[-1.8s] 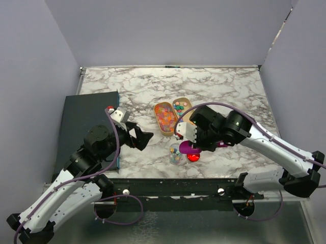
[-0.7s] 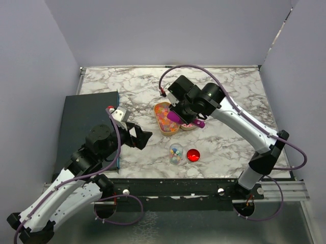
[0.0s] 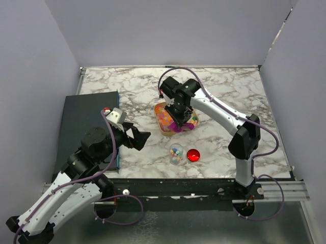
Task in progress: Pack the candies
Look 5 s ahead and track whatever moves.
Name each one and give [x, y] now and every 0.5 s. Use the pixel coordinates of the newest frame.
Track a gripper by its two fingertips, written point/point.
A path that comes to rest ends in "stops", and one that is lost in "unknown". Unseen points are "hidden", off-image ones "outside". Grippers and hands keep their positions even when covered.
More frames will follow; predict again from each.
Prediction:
purple scoop: [180, 127] [179, 126] [175, 127] [173, 128] [172, 128] [173, 127] [174, 126] [179, 123] [188, 124] [197, 135] [198, 147]
robot's right gripper: [180, 127]/[182, 125] [177, 127]/[180, 125] [175, 129]/[177, 128] [174, 130]/[176, 129] [173, 129]/[175, 128] [173, 128]/[176, 127] [175, 127]/[177, 126] [181, 126]/[183, 125] [191, 128]/[193, 126] [200, 140]/[202, 137] [203, 153]/[203, 150]

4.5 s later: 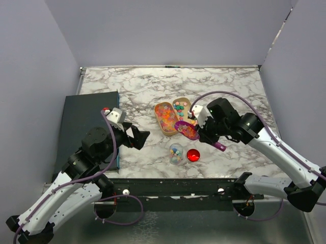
purple scoop: [197, 135] [198, 147] [200, 150] [200, 149] [199, 147] [199, 146] [198, 145] [198, 143] [199, 139] [193, 133] [182, 127]
robot's right gripper: [200, 139]/[202, 136] [203, 153]/[203, 150] [204, 152]/[204, 149] [204, 150]/[204, 146] [203, 148]/[203, 144] [202, 147]/[202, 143] [202, 146]/[202, 142] [203, 146]/[202, 142] [204, 140]/[202, 137] [195, 135]/[195, 131] [186, 128]/[187, 125]

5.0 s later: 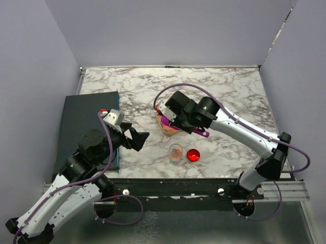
purple scoop: [182, 127] [182, 130] [178, 129] [174, 126] [173, 126] [173, 125] [178, 122] [184, 126] [185, 134] [188, 136] [191, 136]
robot's left gripper: [133, 124]/[149, 133] [132, 124]/[148, 133] [131, 124]/[148, 133] [131, 124]/[148, 133] [131, 124]/[148, 133] [132, 124]/[148, 133] [133, 124]/[149, 133] [141, 119]/[158, 126] [151, 118]/[167, 124] [153, 119]/[169, 124] [154, 122]/[169, 128]
robot's right gripper: [186, 128]/[187, 125] [184, 133]/[186, 131] [179, 132]/[181, 131] [176, 128]/[178, 127] [174, 126]/[176, 125] [174, 127]/[176, 126] [180, 126]/[183, 124] [189, 131]/[191, 129] [189, 140]/[190, 136] [191, 139]/[192, 135] [194, 138]/[195, 134]

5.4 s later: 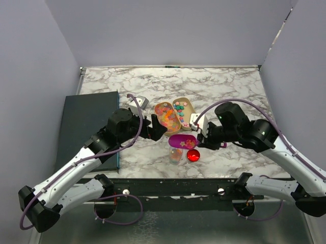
purple scoop: [194, 142] [201, 146] [200, 147] [199, 145] [205, 135] [213, 124] [216, 119] [215, 117] stops
robot's left gripper: [152, 122]/[167, 128] [143, 122]/[159, 129] [137, 126]/[154, 133] [135, 127]/[152, 134] [135, 127]/[151, 134] [135, 127]/[152, 133] [133, 126]/[150, 132] stops
robot's right gripper: [198, 144]/[198, 141] [203, 148]/[204, 144] [201, 148]/[201, 145] [200, 147]/[200, 143] [207, 135]/[210, 132] [218, 120]/[221, 119] [215, 118]/[218, 118] [214, 116]/[217, 116] [212, 116]/[219, 117] [209, 114]/[220, 115] [197, 141]/[206, 141]

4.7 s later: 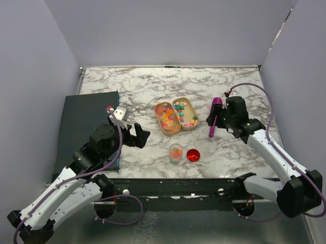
red jar lid: [193, 155] [193, 155] [193, 155] [193, 154] [194, 139] [186, 124] [180, 125] [176, 126] [176, 126] [174, 127] [165, 130]
robot's left gripper: [132, 126]/[150, 132] [132, 126]/[149, 132] [132, 126]/[149, 132] [134, 127]/[151, 133] [148, 128]/[163, 134] [166, 127]/[175, 127] [171, 125]/[176, 123] [172, 127]/[175, 125] [173, 126]/[173, 126] [171, 126]/[171, 126] [163, 129]/[163, 129]
robot's right gripper: [207, 120]/[218, 121] [196, 149]/[202, 149] [198, 154]/[202, 155] [199, 154]/[199, 154] [200, 138]/[200, 138] [192, 122]/[192, 122] [185, 124]/[185, 124] [182, 123]/[182, 123] [181, 124]/[181, 124] [182, 126]/[190, 120] [173, 149]/[175, 135]

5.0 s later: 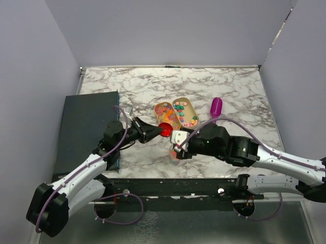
red jar lid: [165, 130] [164, 131] [164, 132] [164, 131] [167, 131] [171, 132] [175, 133] [174, 144] [175, 150] stops
robot's left gripper: [163, 129]/[163, 129] [161, 131]/[161, 130] [161, 132]/[161, 131] [160, 132]/[160, 131] [160, 137]/[159, 128] [154, 129]/[158, 123] [152, 129]/[159, 127] [157, 141]/[164, 141] [165, 150]/[171, 150] [168, 151]/[172, 151] [169, 150]/[172, 150]
robot's right gripper: [173, 149]/[175, 135] [165, 146]/[165, 136] [163, 137]/[163, 134] [163, 135]/[163, 135] [168, 133]/[168, 132] [175, 131]/[176, 130] [177, 132]/[178, 132] [178, 145]/[178, 145] stops

